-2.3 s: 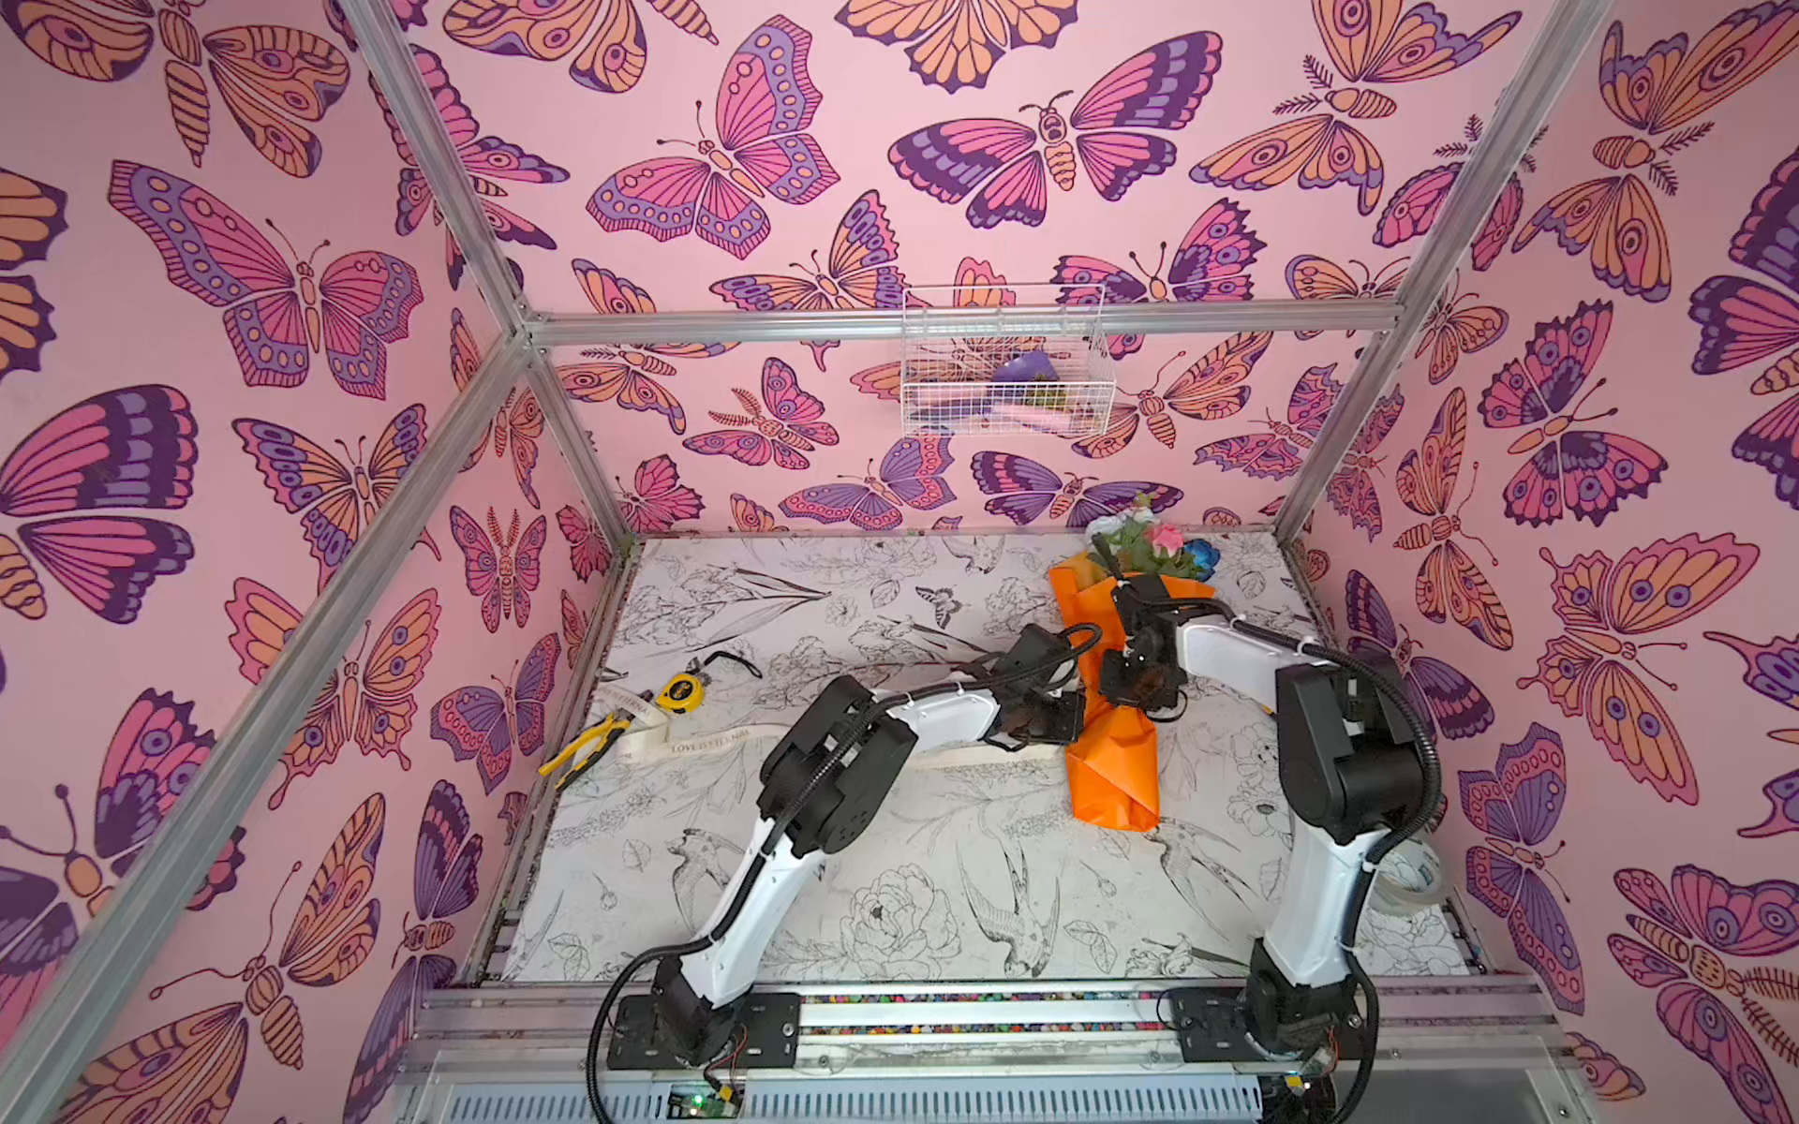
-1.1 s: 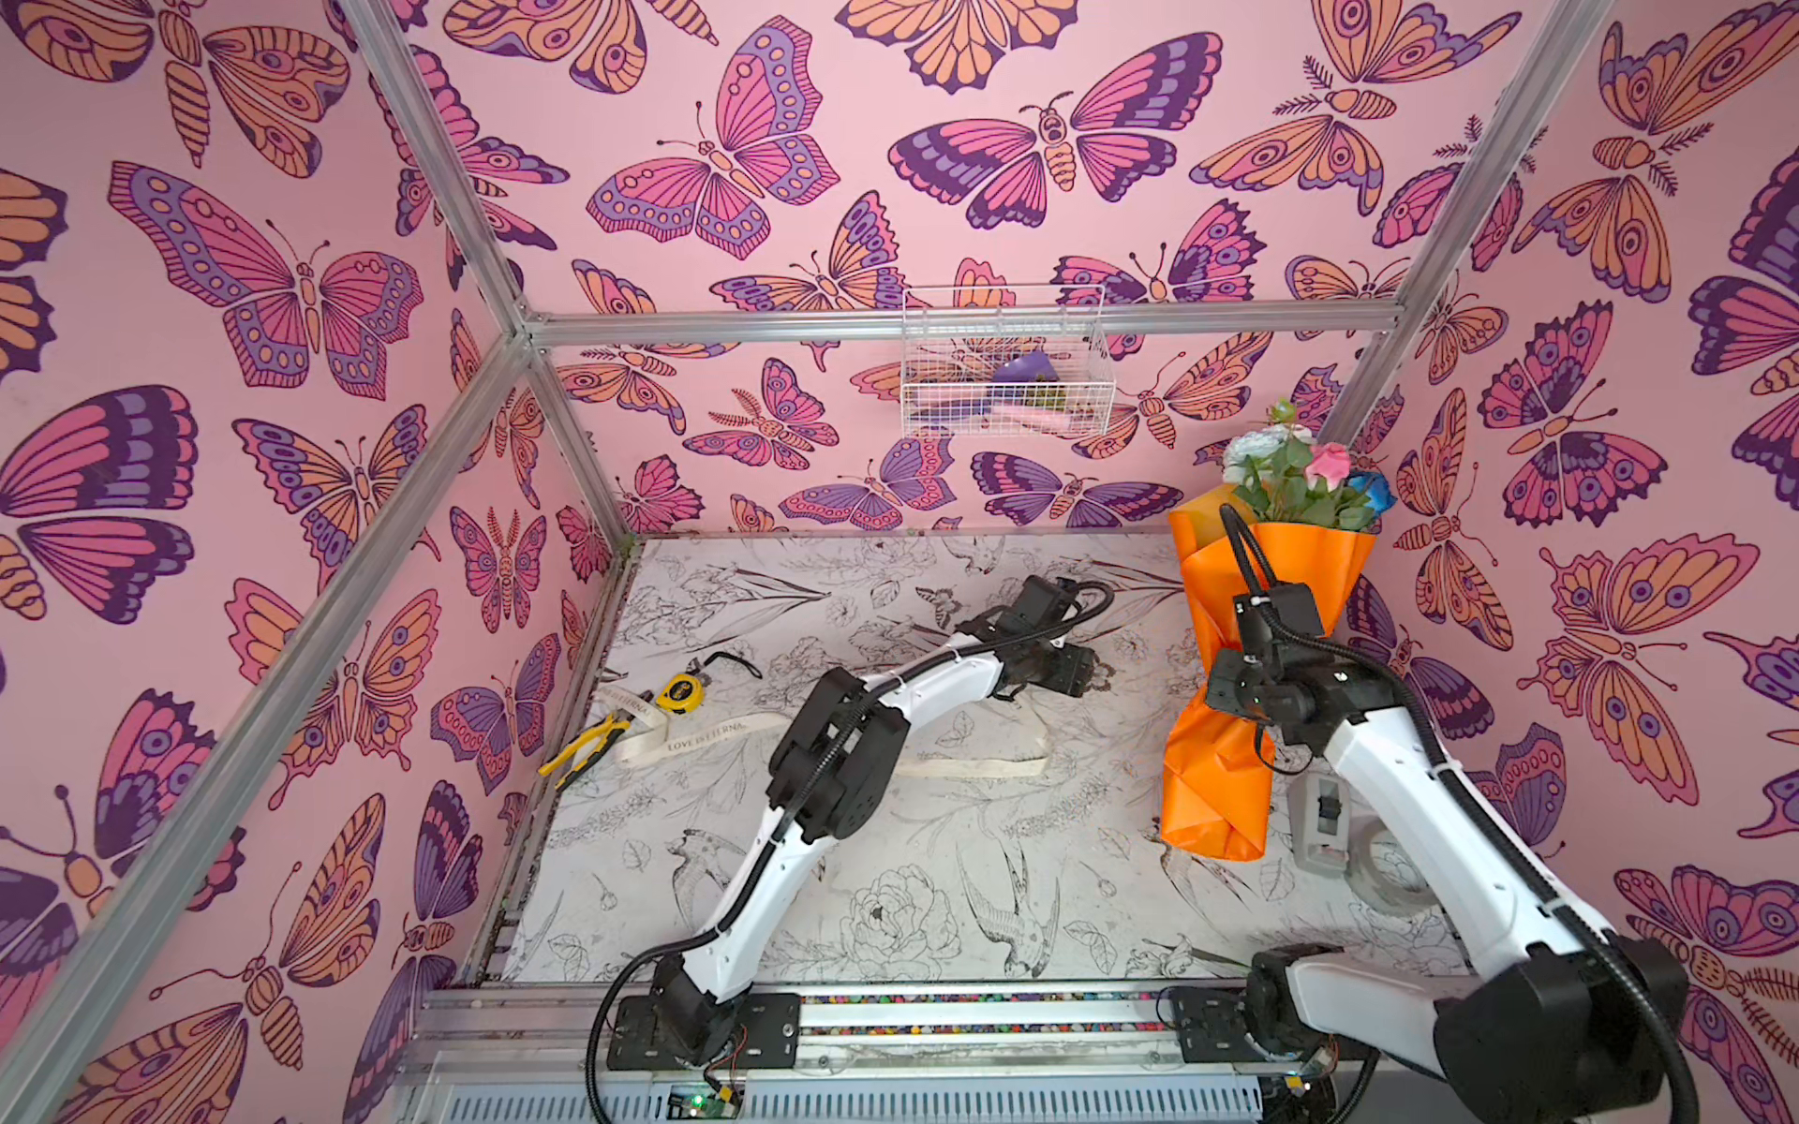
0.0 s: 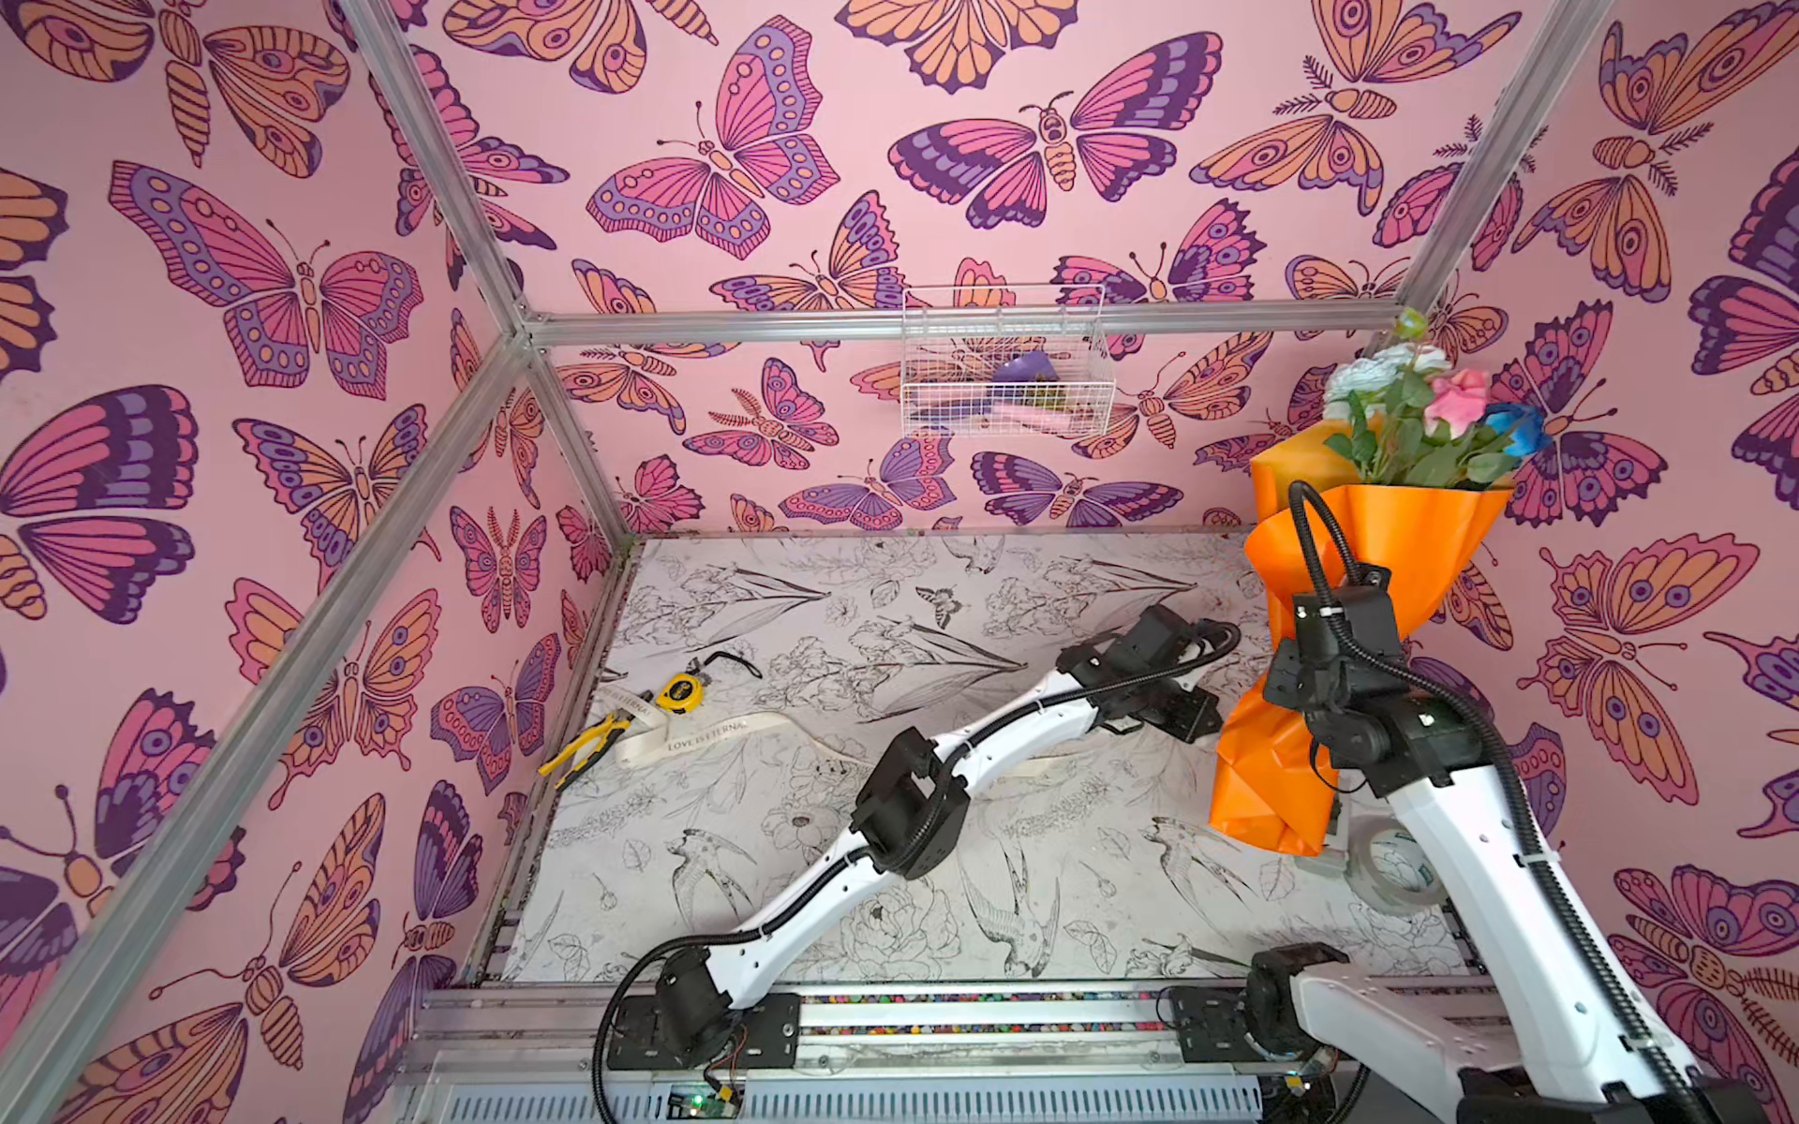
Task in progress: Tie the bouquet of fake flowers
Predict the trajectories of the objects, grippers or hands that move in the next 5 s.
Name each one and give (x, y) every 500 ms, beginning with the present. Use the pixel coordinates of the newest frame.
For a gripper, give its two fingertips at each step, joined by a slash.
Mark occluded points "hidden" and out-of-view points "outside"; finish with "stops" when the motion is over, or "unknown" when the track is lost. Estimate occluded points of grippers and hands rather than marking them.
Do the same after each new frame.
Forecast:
orange-wrapped flower bouquet: (1363, 573) (1296, 597) (1136, 649) (1017, 702) (1001, 731) stops
robot's left gripper: (1222, 726)/(1228, 729) (1125, 722)/(1185, 742) (882, 726)/(948, 721) (738, 739)/(795, 699) (734, 751)/(785, 706) (730, 754)/(775, 709) (717, 772)/(751, 716) (720, 756)/(741, 701) (720, 740)/(726, 704) (719, 729)/(719, 728) (723, 693)/(723, 693)
robot's right gripper: (1314, 664)/(1319, 666) (1293, 669)/(1299, 670) (1125, 717)/(1130, 716) (1011, 746)/(1016, 746) (1003, 777)/(1007, 777) (1009, 779)/(1013, 779) (997, 787)/(1019, 786) (987, 785)/(1030, 783) stops

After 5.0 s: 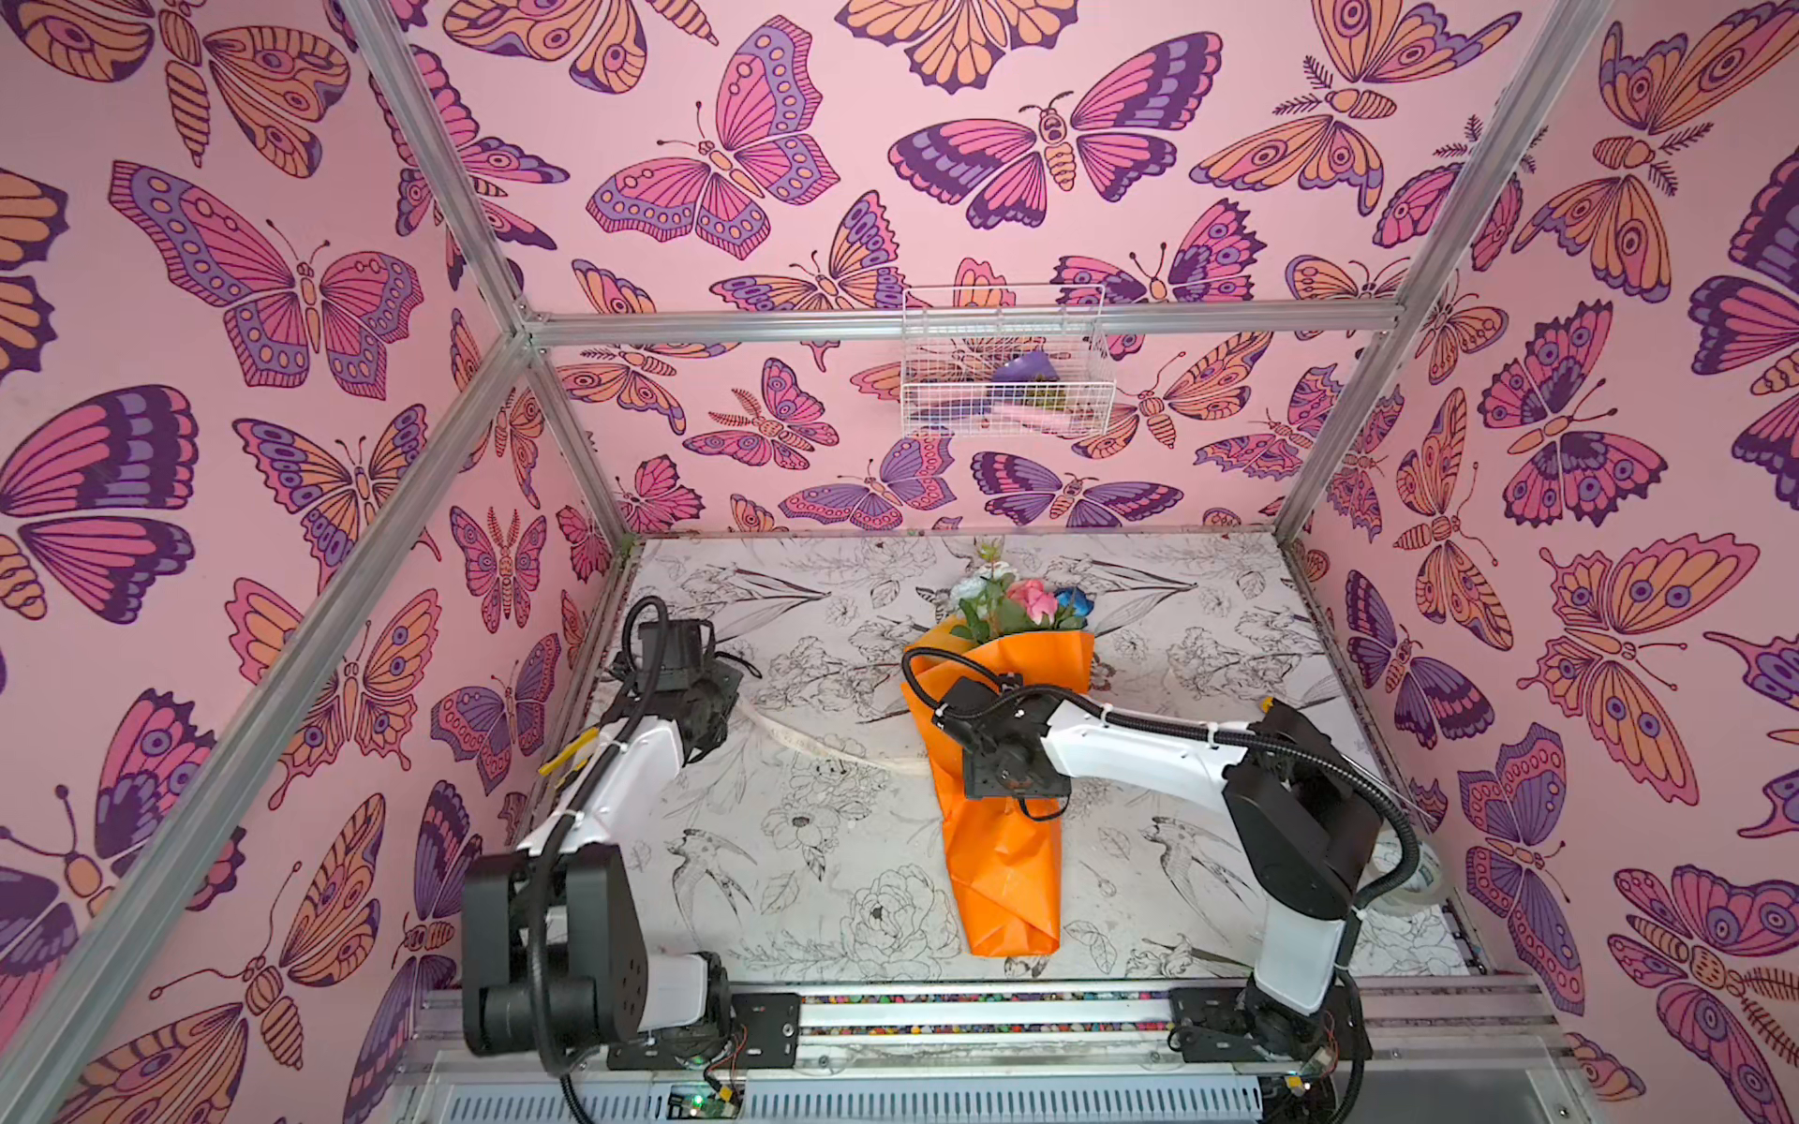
cream ribbon: (947, 764) (974, 763) (1007, 758) (1030, 752) (1034, 751) (1039, 750) (1067, 753) (1098, 756) (1049, 729) (1001, 702) (995, 715)
robot's left gripper: (723, 693)/(723, 693) (795, 711)/(795, 710) (854, 701)/(854, 701) (882, 691)/(883, 692) (888, 695)/(888, 695) (889, 696)/(889, 696) (887, 692)/(888, 693) (886, 683)/(886, 683) (903, 683)/(903, 684) stops
robot's right gripper: (983, 779)/(1043, 778) (976, 776)/(1047, 774) (1028, 745)/(1102, 751) (1211, 725)/(1274, 746) (1206, 756)/(1269, 770) (1236, 761)/(1250, 765) (1300, 705)/(1301, 706) (1403, 640)/(1404, 640) (1193, 601)/(1194, 601) (946, 619)/(947, 619) (883, 689)/(883, 689)

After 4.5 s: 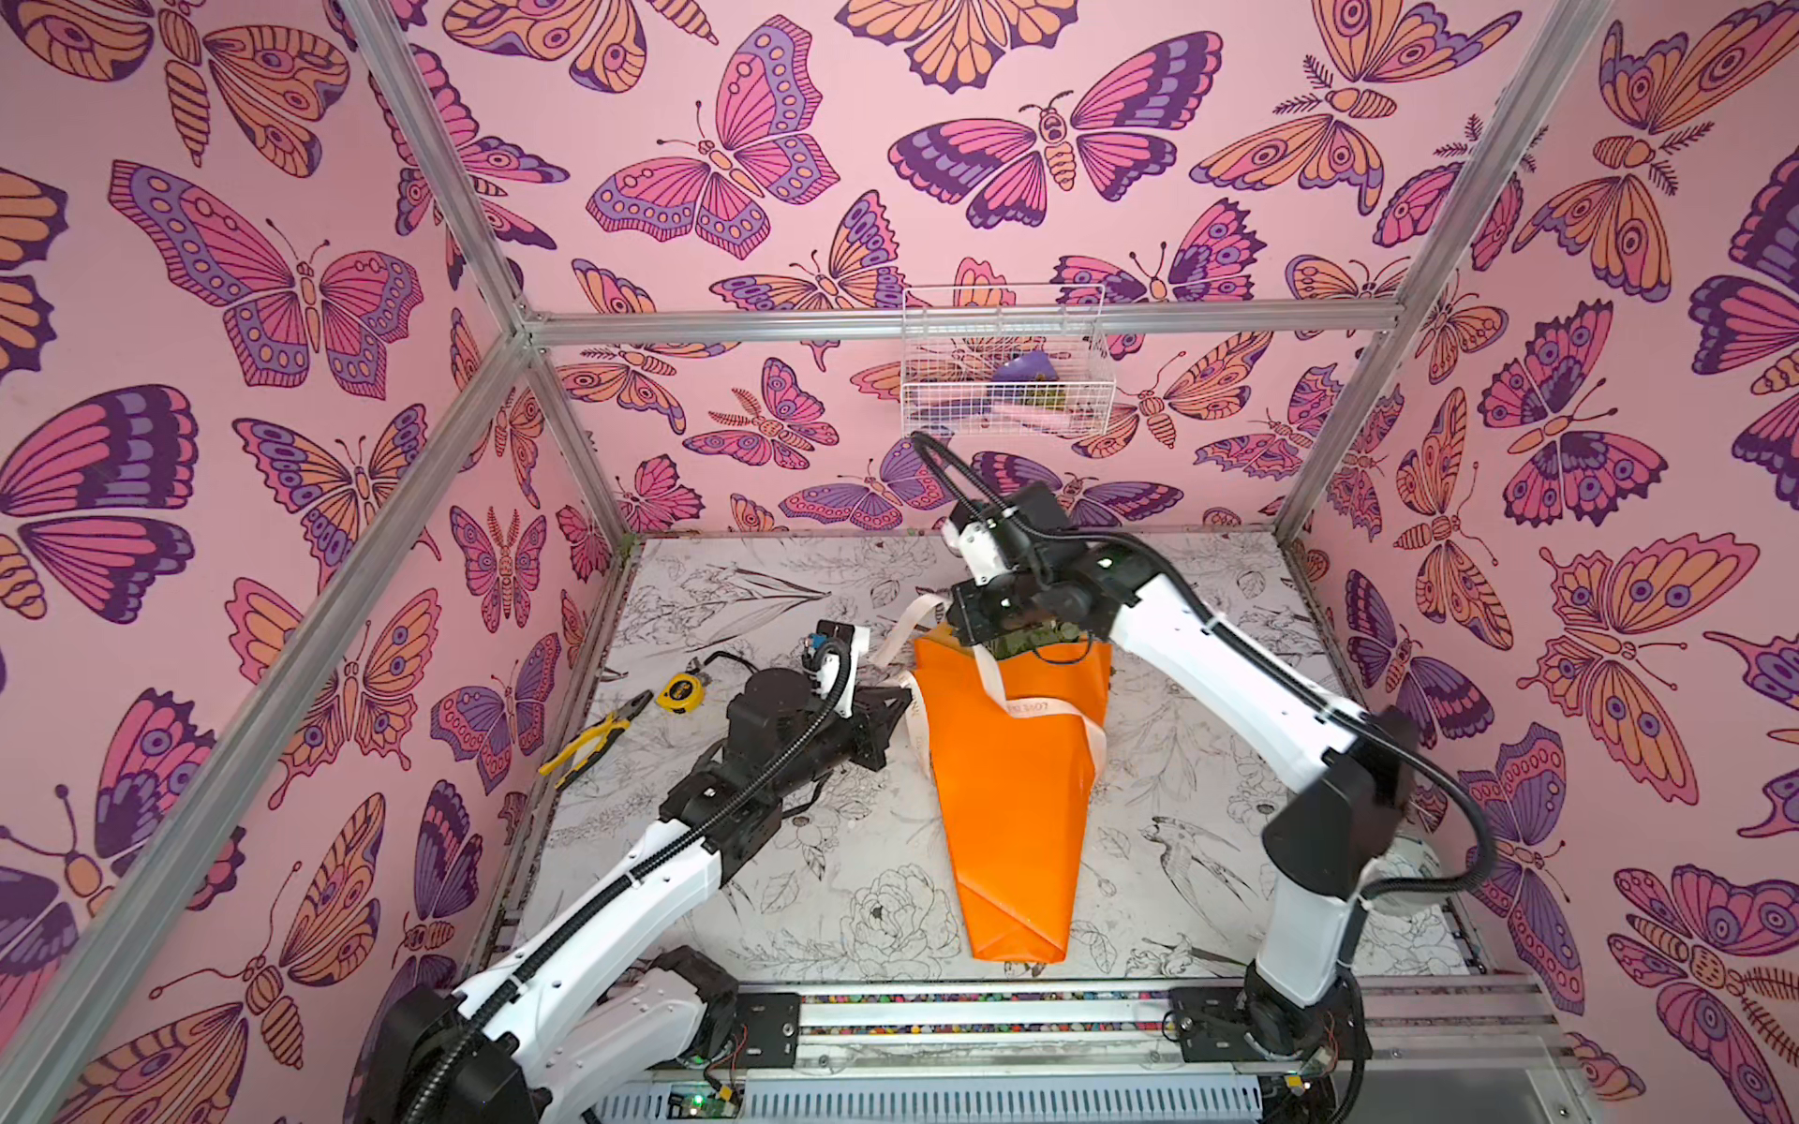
cream ribbon: (1001, 702) (995, 715) (989, 728) (986, 735) (977, 738) (968, 738) stops
robot's left gripper: (909, 693)/(909, 693) (905, 689)/(905, 689) (899, 690)/(900, 690) (894, 693)/(894, 693) (908, 663)/(909, 663) (933, 654)/(934, 654) stops
robot's right gripper: (946, 619)/(947, 619) (883, 689)/(883, 689) (864, 738)/(883, 740) (889, 710)/(917, 710) (987, 691)/(1018, 685) (952, 753)/(973, 735) (879, 796)/(889, 770) (879, 765)/(885, 733) (898, 762)/(903, 726) (911, 750)/(914, 732) (904, 754)/(904, 754)

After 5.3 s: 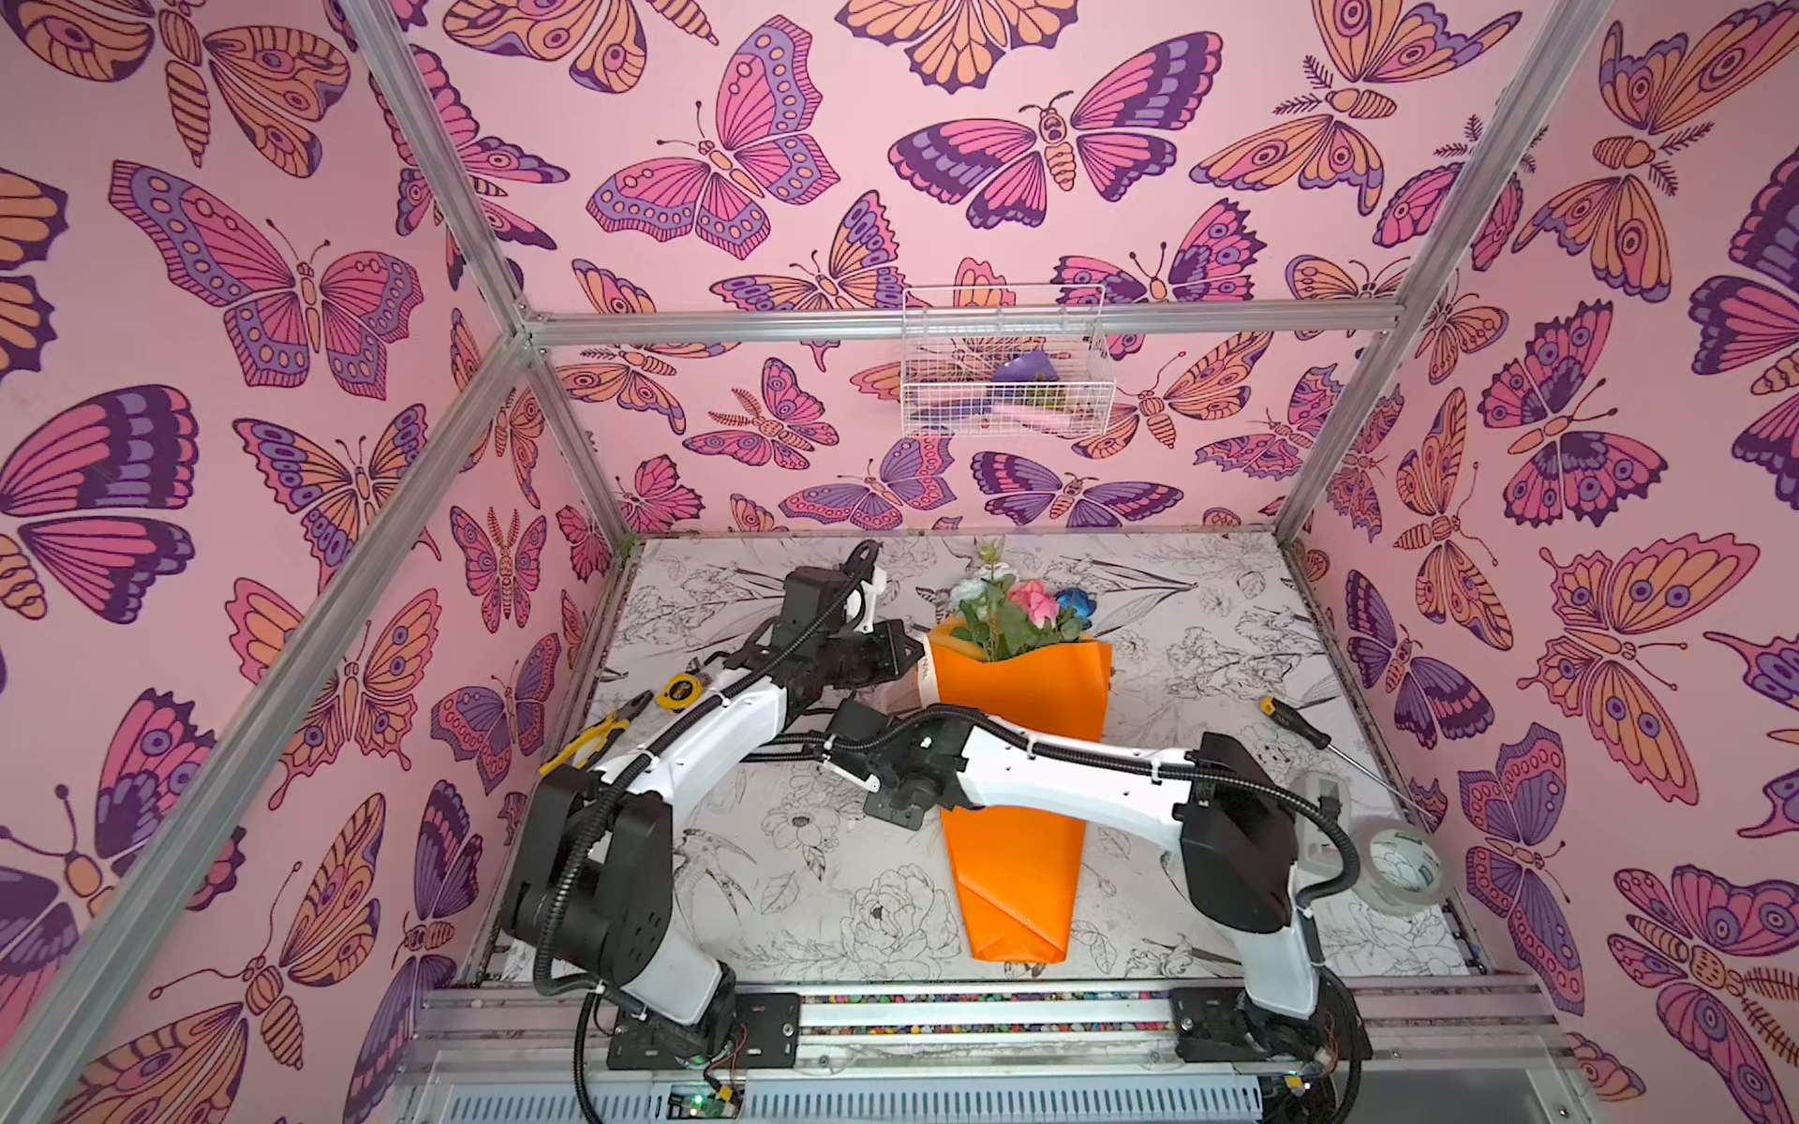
cream ribbon: (961, 739) (961, 742) (961, 747) (968, 760) (976, 775) (978, 778) (979, 776) (978, 756) (979, 753) (985, 784) (992, 804)
robot's left gripper: (923, 651)/(923, 651) (911, 663)/(911, 663) (898, 702)/(898, 702) (896, 732)/(896, 732) (904, 732)/(905, 731) (910, 731)/(910, 731) (911, 733)/(912, 733) (927, 737)/(927, 737) (943, 745)/(943, 745) (944, 745)/(944, 745) (934, 760)/(934, 760)
robot's right gripper: (893, 779)/(894, 778) (893, 771)/(893, 770) (987, 743)/(988, 742) (1059, 788)/(1079, 787) (1034, 771)/(1068, 767) (991, 788)/(1029, 778) (1002, 768)/(1002, 768) (964, 690)/(965, 689) (946, 652)/(947, 651) (1039, 751)/(1040, 750) (1057, 855)/(1057, 855)

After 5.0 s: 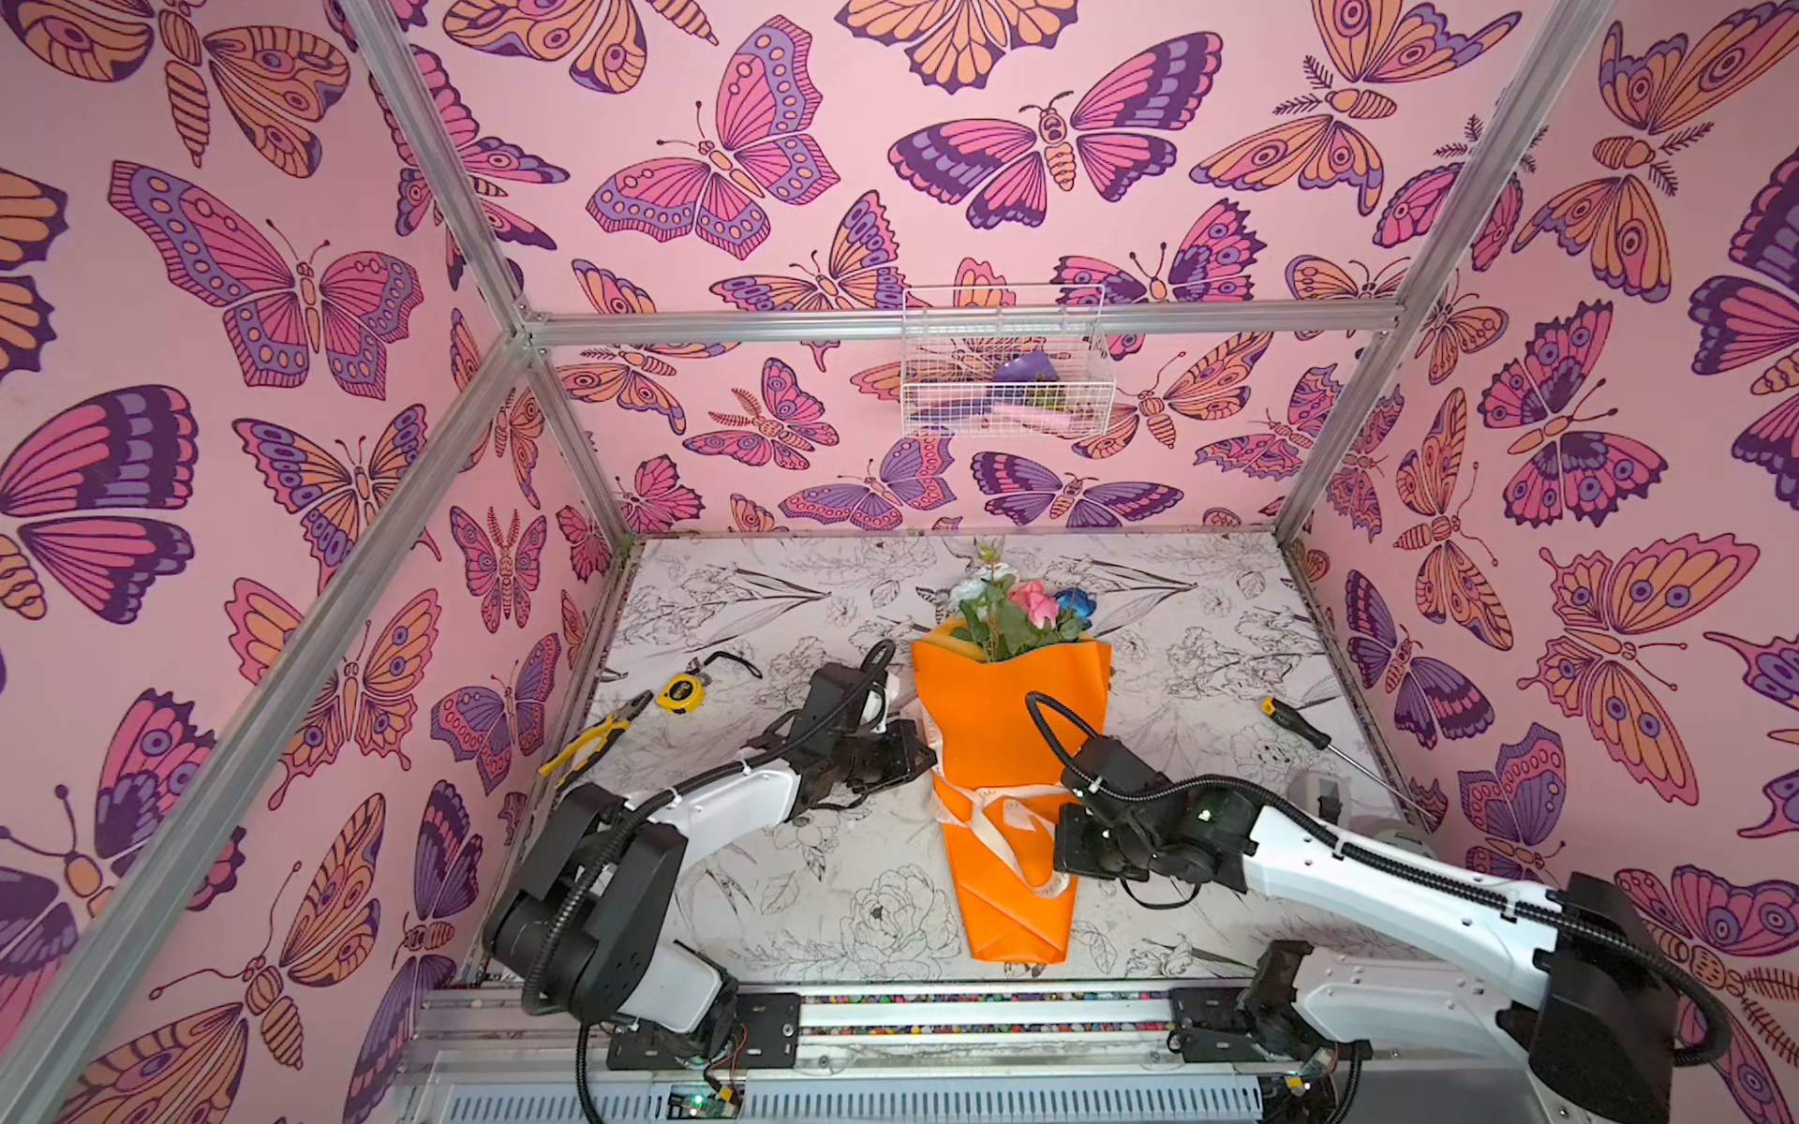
robot's left gripper: (935, 759)/(935, 759) (886, 752)/(919, 750) (979, 753)/(1007, 780) (994, 781)/(1011, 804) (990, 796)/(1001, 810) (1003, 798)/(1003, 798) (1012, 762)/(1013, 762) (1006, 757)/(1007, 757) (1007, 755)/(1007, 755) (1007, 773)/(1007, 773) (989, 797)/(1009, 820)
robot's right gripper: (1056, 852)/(1057, 852) (1070, 864)/(1071, 864) (1085, 856)/(1086, 857) (1090, 856)/(1091, 857) (1090, 847)/(1091, 847) (1097, 836)/(1098, 836) (1078, 818)/(1079, 819) (1046, 775)/(1047, 775) (1024, 785)/(1056, 792) (1051, 768)/(1089, 774) (1027, 707)/(1067, 705)

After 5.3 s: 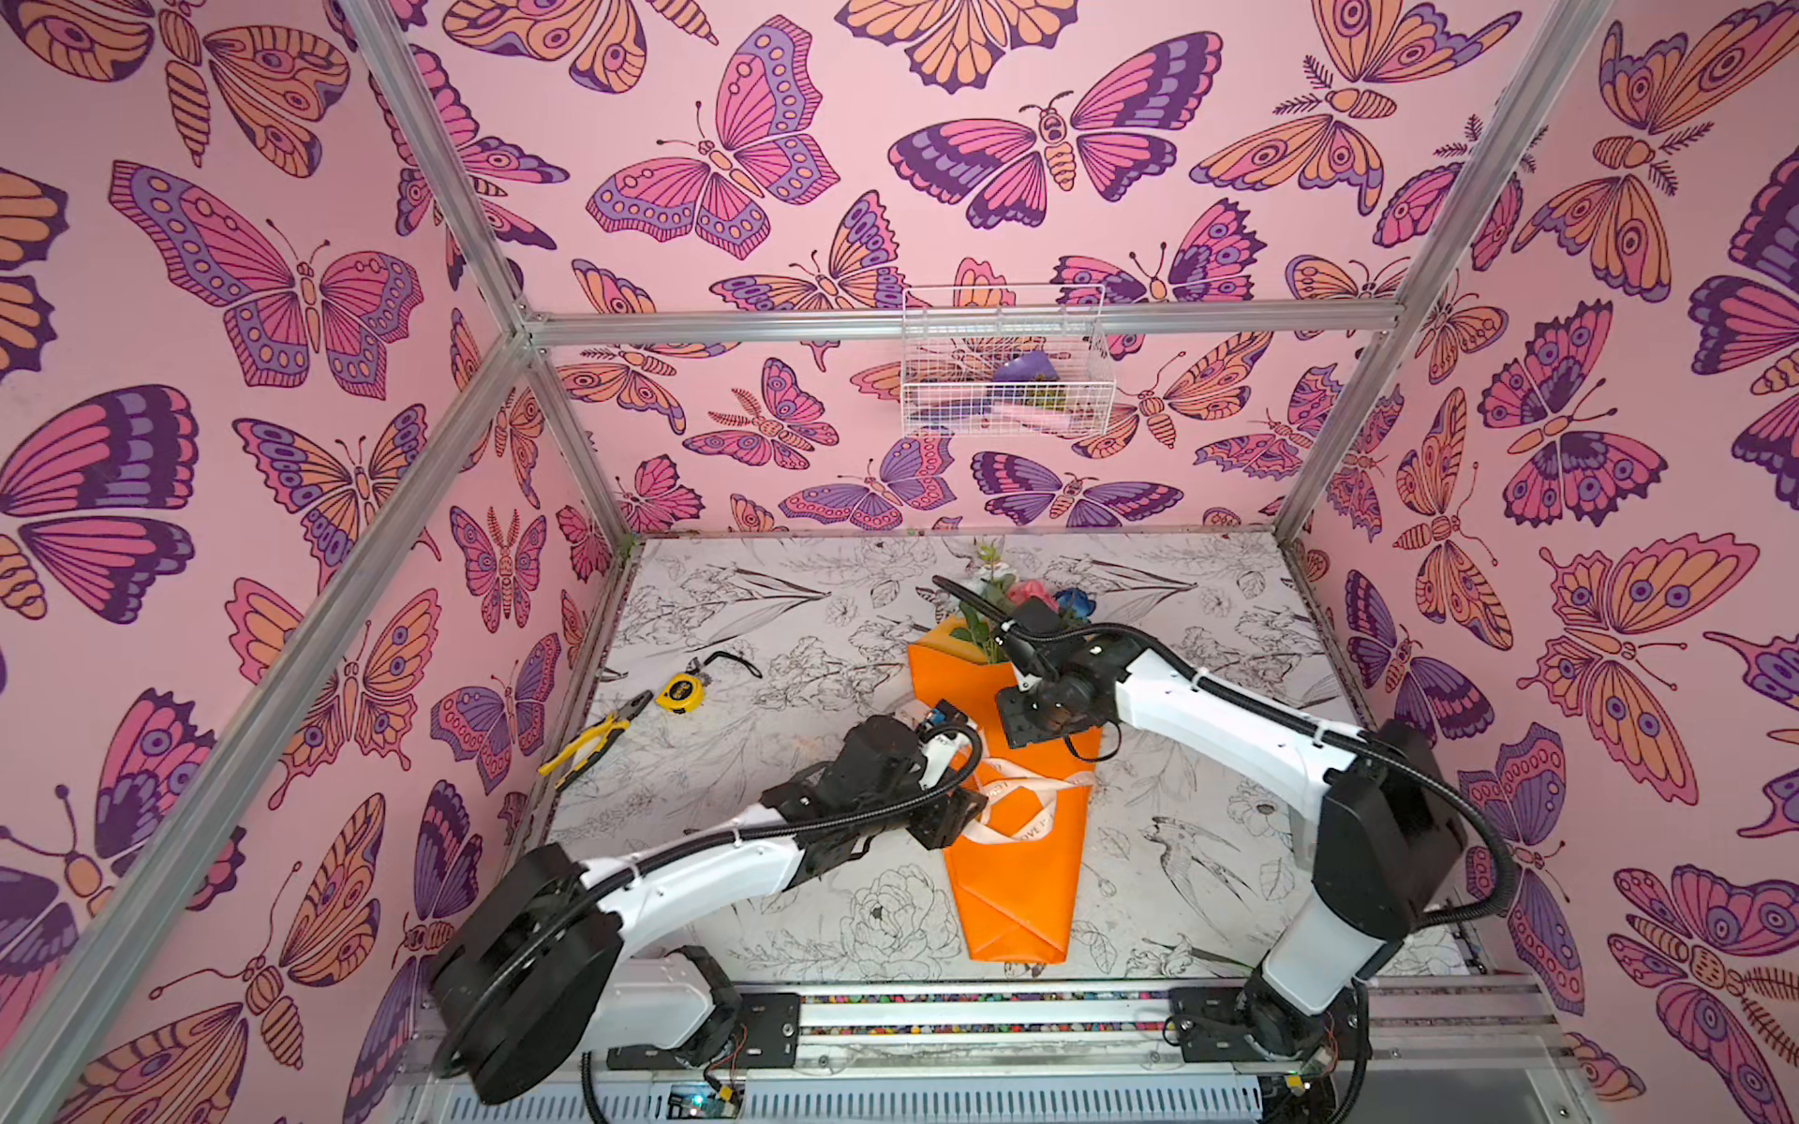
cream ribbon: (1009, 792) (989, 785) (987, 784) (990, 779) (997, 771) (1006, 756) (1000, 754) (993, 763) stops
robot's left gripper: (953, 775)/(984, 801) (842, 735)/(881, 724) (833, 770)/(867, 750) (834, 775)/(872, 754) (845, 759)/(879, 743) (856, 751)/(857, 751) (765, 704)/(765, 704) (717, 753)/(717, 753) (685, 763)/(685, 763) (679, 767)/(679, 767) (645, 770)/(646, 770)
robot's right gripper: (1004, 730)/(1041, 721) (986, 762)/(1020, 741) (988, 776)/(1019, 753) (1003, 752)/(1003, 752) (1065, 665)/(1066, 664) (1096, 657)/(1097, 657) (1149, 655)/(1150, 654) (1231, 703)/(1232, 703) (1272, 720)/(1274, 720) (1287, 739)/(1288, 740) (1325, 737)/(1326, 737)

